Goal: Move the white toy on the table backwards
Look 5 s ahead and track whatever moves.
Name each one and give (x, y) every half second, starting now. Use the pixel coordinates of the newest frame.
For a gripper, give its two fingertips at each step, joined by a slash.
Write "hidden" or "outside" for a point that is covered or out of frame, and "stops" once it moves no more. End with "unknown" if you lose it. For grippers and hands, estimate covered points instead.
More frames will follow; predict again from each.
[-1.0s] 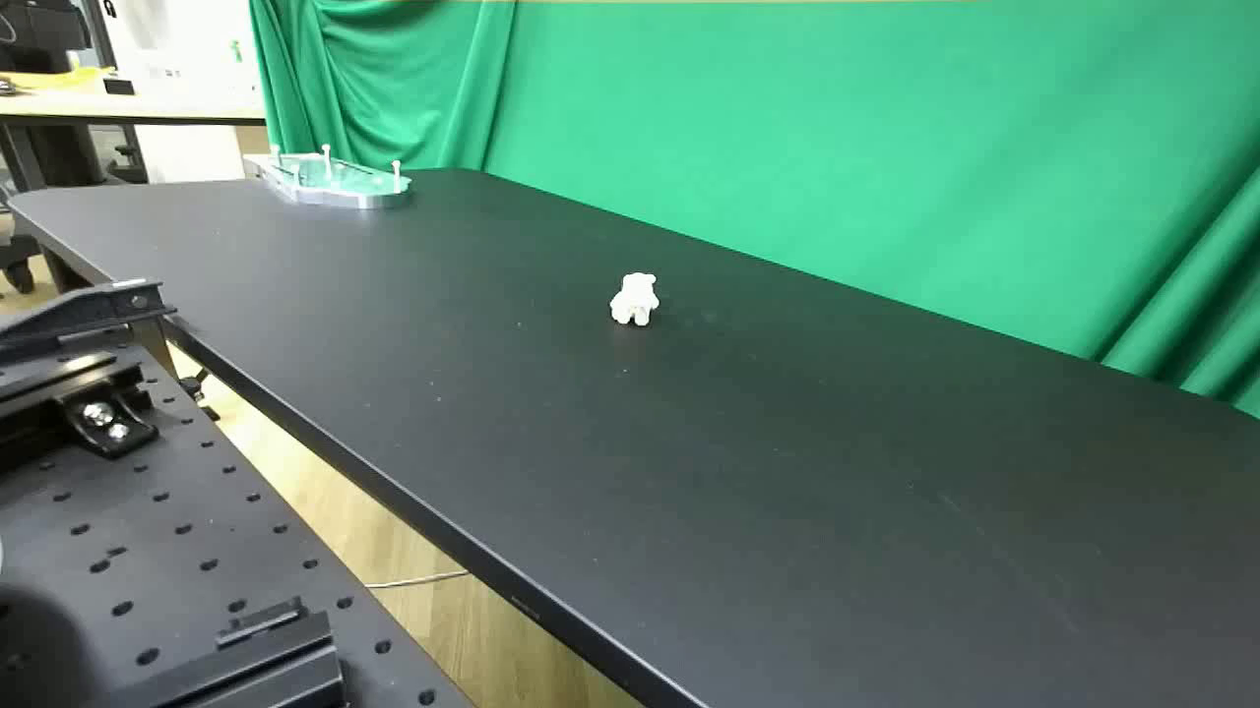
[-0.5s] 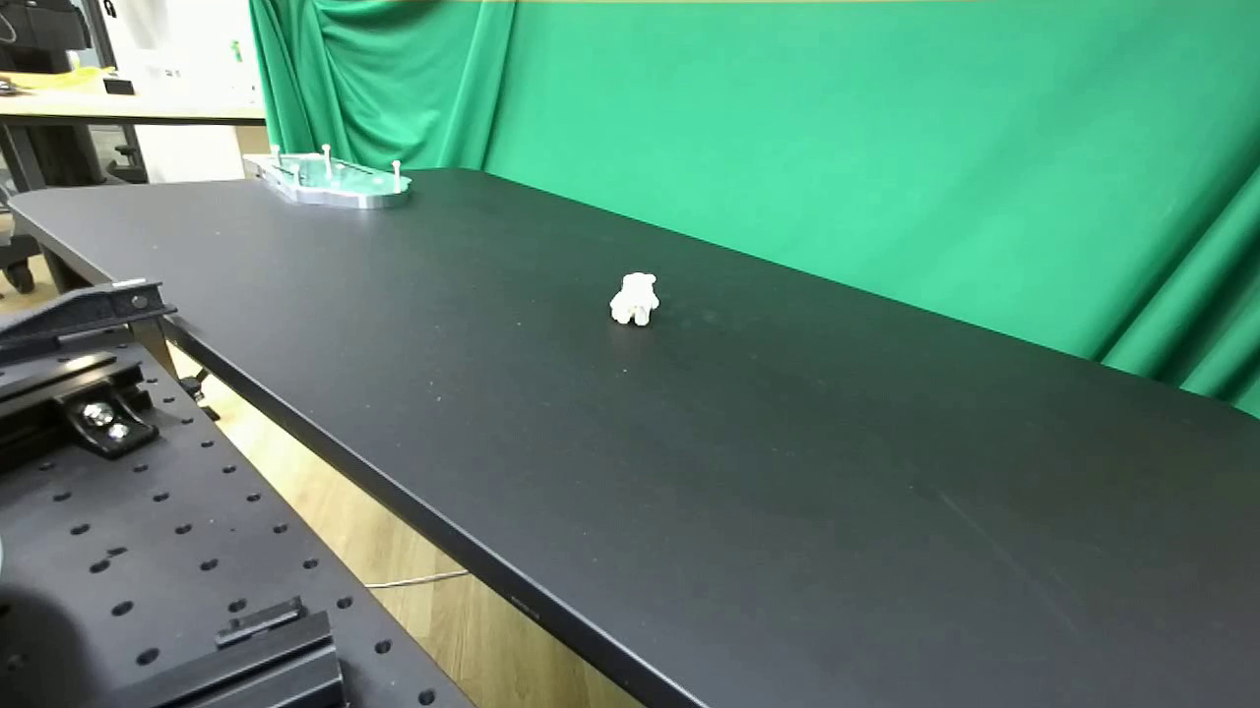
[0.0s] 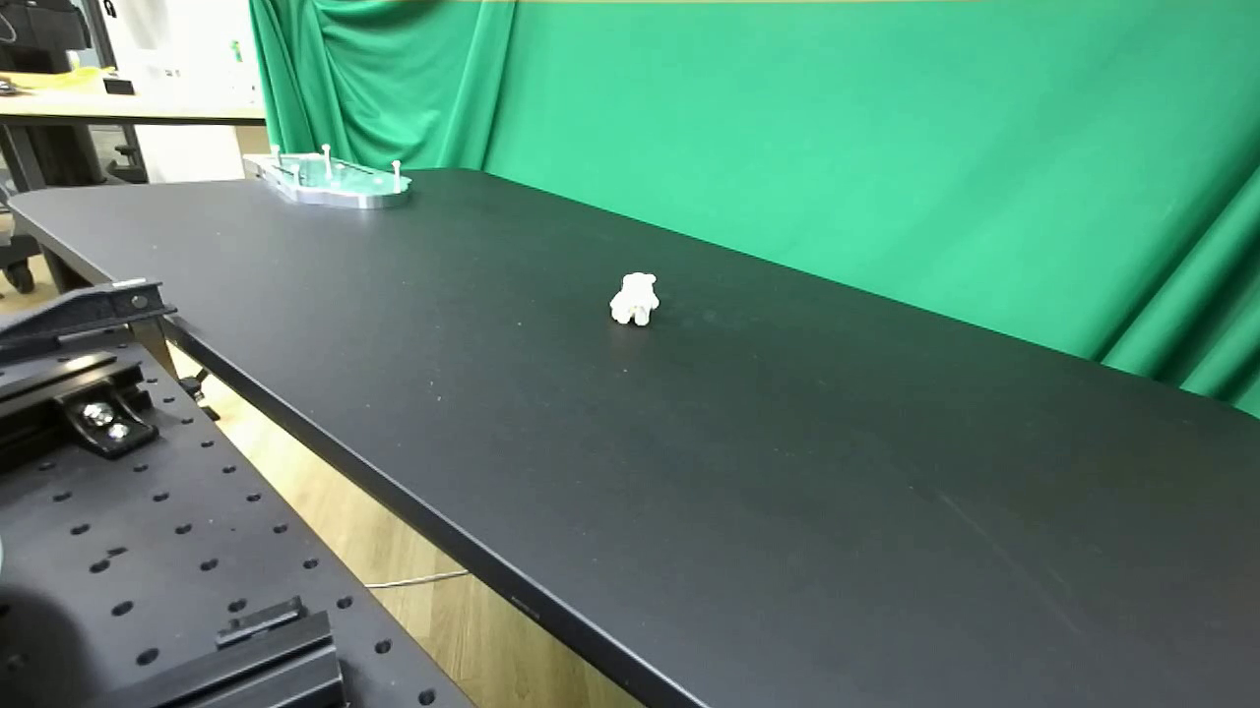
white plush toy: (634, 299) (634, 299) (634, 299) (634, 299) (634, 299) (634, 299) (634, 299) (635, 298) (637, 296) (632, 290) (596, 279)
gripper: outside outside (686, 67)/(574, 54) (682, 85)/(572, 71) (696, 174)/(601, 159) (694, 237)/(613, 221) (688, 254)/(609, 239) (684, 298)/(605, 285) (661, 315)/(620, 309) (644, 312)/(620, 308) (611, 297)/(586, 292)

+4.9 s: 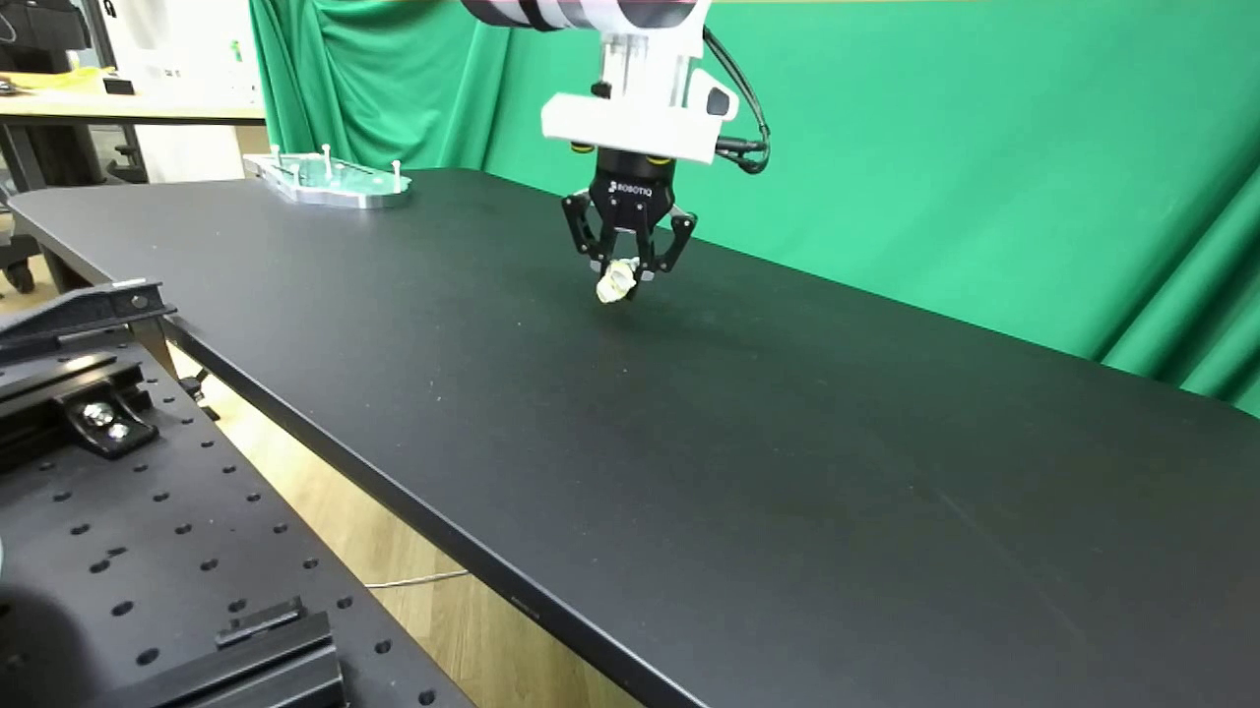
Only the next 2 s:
white plush toy: (618, 279) (540, 279) (524, 297) (528, 321) (530, 321)
gripper: (628, 300)/(604, 295) (552, 300)/(527, 294) (544, 312)/(510, 301) (570, 305)/(499, 282) (595, 249)/(519, 229)

